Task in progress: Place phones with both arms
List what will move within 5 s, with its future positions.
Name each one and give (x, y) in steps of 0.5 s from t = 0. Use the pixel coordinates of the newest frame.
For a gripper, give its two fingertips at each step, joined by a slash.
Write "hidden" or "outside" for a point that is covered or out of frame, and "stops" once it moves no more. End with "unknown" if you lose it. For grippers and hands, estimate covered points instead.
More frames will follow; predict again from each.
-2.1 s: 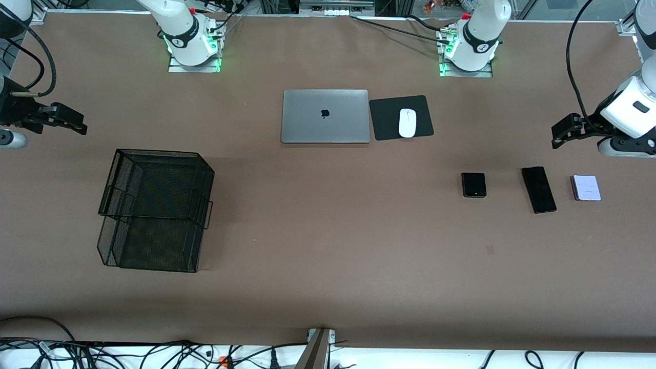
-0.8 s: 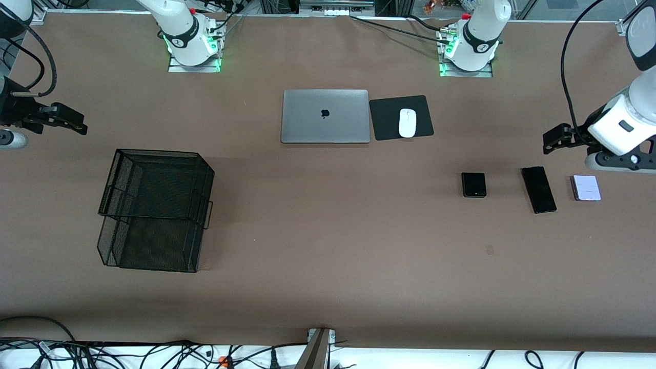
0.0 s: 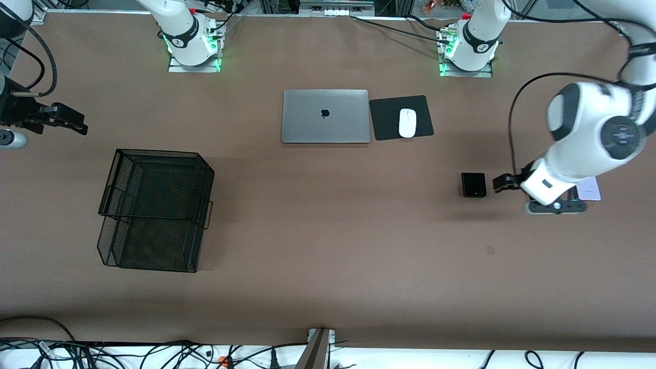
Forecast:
small black folded phone: (474, 184) (474, 184) (474, 184) (474, 184) (471, 187) (414, 184) (368, 183) (331, 183) (314, 183) stops
robot's left gripper: (496, 190)/(528, 190) (469, 189)/(496, 188) (461, 187)/(486, 186) (461, 187)/(482, 186) (461, 190)/(482, 190) (414, 188)/(438, 191) (325, 180)/(347, 183) (301, 183)/(327, 185) (354, 202)/(383, 198) (449, 210)/(481, 206) (493, 203)/(525, 200)
robot's right gripper: (44, 130)/(84, 132) (44, 130)/(84, 132) (44, 130)/(84, 132) (44, 130)/(84, 132) (44, 130)/(84, 132) (44, 130)/(84, 132) (44, 131)/(84, 132) (44, 131)/(85, 132) (45, 131)/(86, 132) (128, 133)/(167, 132) (266, 132)/(301, 135)

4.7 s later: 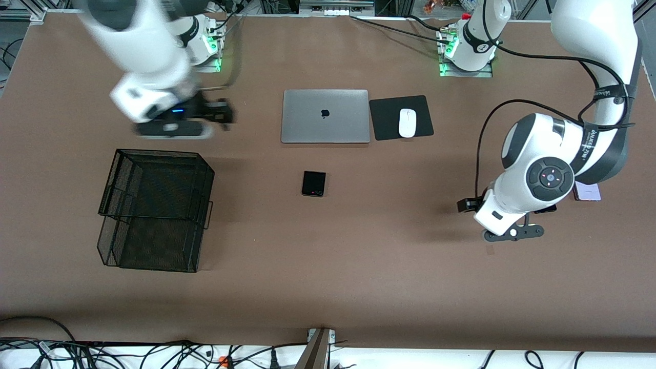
small black folded phone: (314, 183) (314, 183) (314, 183) (314, 183) (303, 181) (286, 177) (236, 174) (147, 173) (130, 176) stops
long black smartphone: (539, 190) (539, 190) (539, 190) (539, 190) (539, 190) (539, 190) (539, 190) (537, 189) (510, 189) (452, 189) (385, 187)
robot's left gripper: (466, 208)/(499, 204) (503, 203)/(534, 200) (526, 207)/(554, 203) (538, 202)/(564, 198) (532, 199)/(557, 195) (530, 198)/(555, 194) (528, 196)/(551, 192) (525, 195)/(546, 193) (511, 195)/(534, 196) (418, 188)/(441, 193) (342, 191)/(364, 194)
robot's right gripper: (185, 128)/(223, 129) (291, 144)/(324, 147) (302, 176)/(329, 179) (299, 183)/(325, 187) (302, 186)/(324, 189) (298, 184)/(320, 187) (224, 174)/(251, 174) (124, 177)/(152, 173) (118, 181)/(142, 178) (107, 187)/(138, 183) (100, 187)/(134, 182)

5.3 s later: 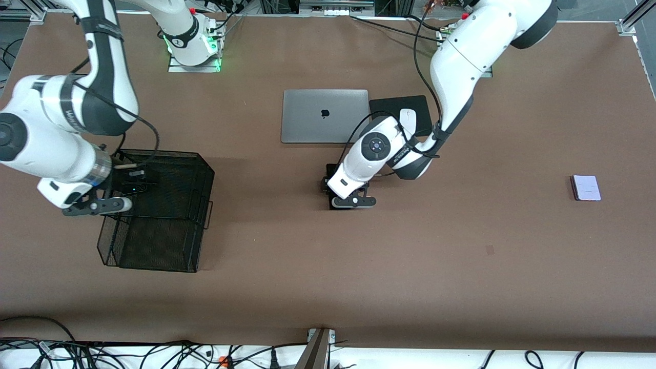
long black smartphone: (338, 187) (336, 187) (336, 187) (336, 187) (336, 187) (336, 187) (335, 187) (319, 187) (248, 183) (183, 182) (166, 184)
lilac folded phone: (585, 188) (585, 188) (585, 188) hidden hidden (585, 188) (585, 188) (586, 188) (585, 194) (552, 201) hidden
robot's left gripper: (327, 191)/(347, 191) (335, 199)/(361, 197) (404, 199)/(434, 192) (472, 198)/(506, 195) (533, 206)/(565, 201) (574, 201)/(606, 200) (577, 193)/(605, 194) (572, 188)/(598, 189) (569, 192)/(592, 194) (554, 200)/(580, 205) (454, 198)/(479, 203)
robot's right gripper: (121, 188)/(155, 184) (157, 187)/(191, 185) (223, 187)/(254, 187) (307, 179)/(336, 178) (319, 183)/(346, 182) (321, 188)/(347, 186) (325, 187)/(346, 185) (314, 184)/(337, 183) (236, 181)/(263, 181) (152, 179)/(179, 177) (156, 182)/(181, 182)

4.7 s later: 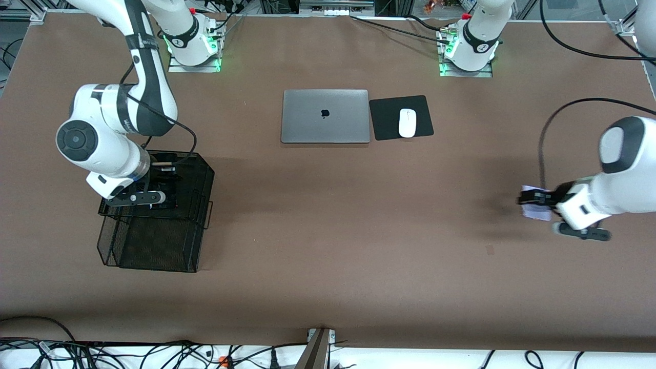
lilac folded phone: (535, 203) hidden hidden hidden (347, 194) stops
robot's left gripper: (519, 201)/(545, 205) (408, 195)/(433, 200) (347, 194)/(370, 197) (334, 193)/(356, 194) (351, 201)/(379, 199) (426, 200)/(460, 197) (490, 177)/(530, 181) (546, 155)/(588, 162) (544, 149)/(585, 154) (551, 140)/(591, 140) (549, 137)/(590, 138)
robot's right gripper: (151, 179)/(176, 178) (155, 184)/(182, 184) (143, 183)/(175, 182) (138, 177)/(173, 175) (148, 177)/(182, 177) (216, 178)/(248, 181) (279, 172)/(309, 177) (308, 182)/(337, 187) (329, 188)/(356, 191) (336, 189)/(362, 190) (335, 190)/(361, 191)

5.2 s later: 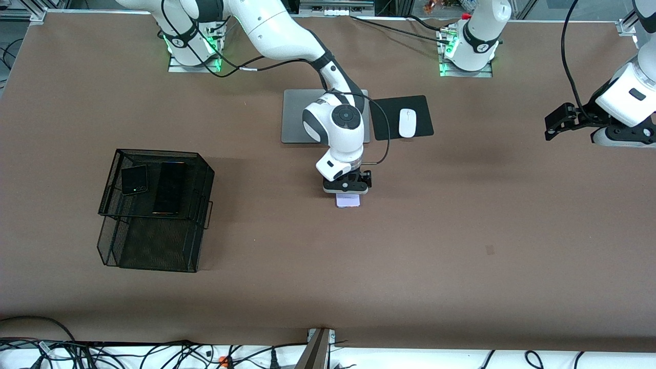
lilac folded phone: (347, 194) (308, 198) (269, 203) (225, 212) (162, 237) (136, 251) (151, 250) (157, 249) stops
robot's right gripper: (334, 191)/(360, 192) (335, 194)/(357, 195) (304, 186)/(330, 189) (205, 210)/(234, 208) (146, 236)/(177, 227) (115, 255)/(142, 243) (141, 252)/(164, 241) (134, 245)/(161, 235) (82, 214)/(116, 202) (62, 170)/(101, 163) (57, 149)/(97, 147)

